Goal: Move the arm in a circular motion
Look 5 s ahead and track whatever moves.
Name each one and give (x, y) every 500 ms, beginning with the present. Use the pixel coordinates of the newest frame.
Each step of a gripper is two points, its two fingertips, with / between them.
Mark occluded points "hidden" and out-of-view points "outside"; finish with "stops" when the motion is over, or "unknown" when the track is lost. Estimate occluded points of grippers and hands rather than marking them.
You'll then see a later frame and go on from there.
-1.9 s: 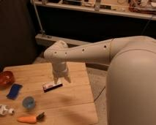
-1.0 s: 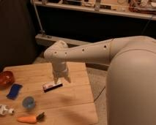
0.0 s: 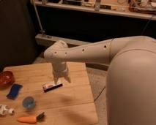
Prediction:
robot's right gripper: (55, 82)/(70, 81) (55, 82)/(70, 81) (55, 82)/(70, 81) (55, 83)/(70, 81) (63, 83)/(78, 82) (79, 73)/(93, 75) (80, 61)/(93, 62) (69, 53)/(81, 51) (50, 53)/(62, 50) (37, 66)/(50, 62) (33, 85)/(47, 79)

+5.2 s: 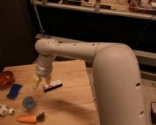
robot's right gripper: (34, 91)/(48, 85) (49, 95)/(64, 89) (75, 86)/(90, 84) (100, 71)/(115, 73) (86, 57)/(99, 56) (65, 57)/(76, 55) (40, 64)/(52, 60) (25, 75)/(38, 67) (21, 99)/(37, 89) (38, 107)/(55, 98) (59, 106)/(77, 101)

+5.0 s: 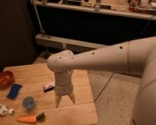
robot's right gripper: (59, 106)/(77, 101) (87, 96)/(105, 97) (102, 78)/(118, 80) (91, 63)/(104, 64) (70, 60)/(82, 59) (47, 64)/(60, 61) (31, 74)/(44, 67) (28, 89)/(42, 80) (33, 102)/(48, 93) (45, 107)/(62, 100) (71, 101)/(88, 99)

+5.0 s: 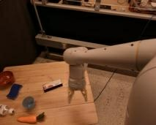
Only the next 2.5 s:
robot's right gripper: (71, 101)/(88, 99) (93, 86)/(111, 88) (96, 70)/(112, 72) (90, 62)/(103, 63) (72, 59)/(83, 57) (53, 62)/(64, 59)

